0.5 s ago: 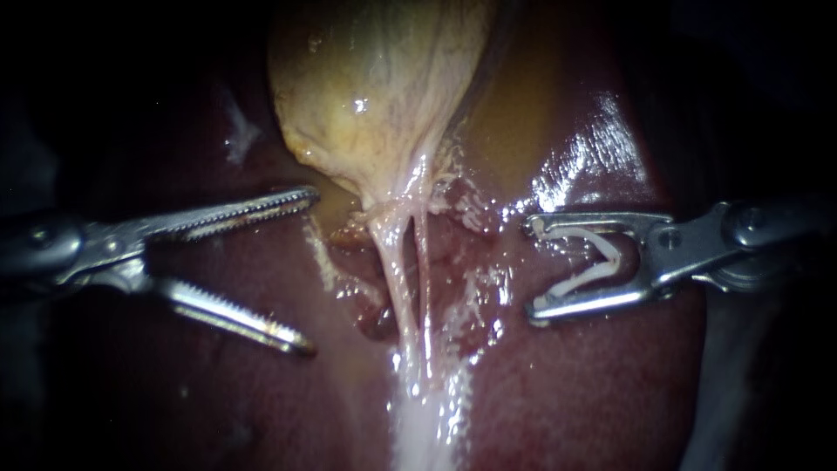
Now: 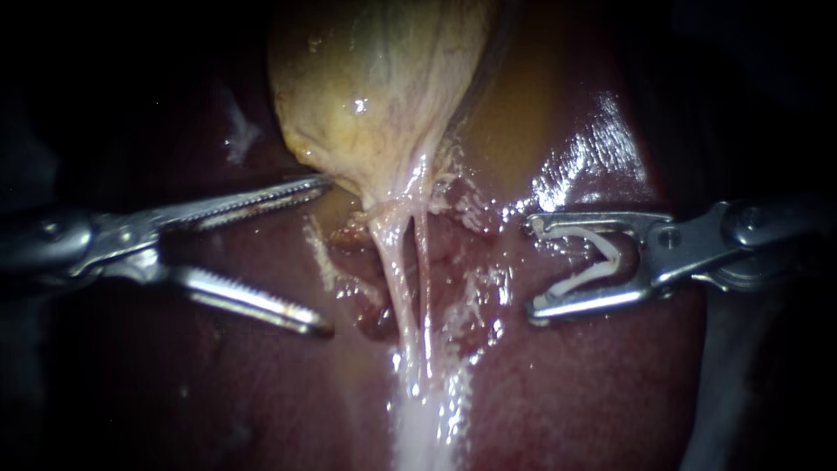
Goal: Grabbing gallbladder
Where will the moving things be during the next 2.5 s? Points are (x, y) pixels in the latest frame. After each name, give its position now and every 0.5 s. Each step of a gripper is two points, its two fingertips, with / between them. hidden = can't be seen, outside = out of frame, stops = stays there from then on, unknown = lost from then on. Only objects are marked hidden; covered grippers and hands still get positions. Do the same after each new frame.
left gripper: (330, 182)/(330, 330) (398, 186)/(403, 264) (398, 205)/(403, 229) (388, 200)/(388, 209) (373, 199)/(374, 209) (349, 177)/(351, 187)

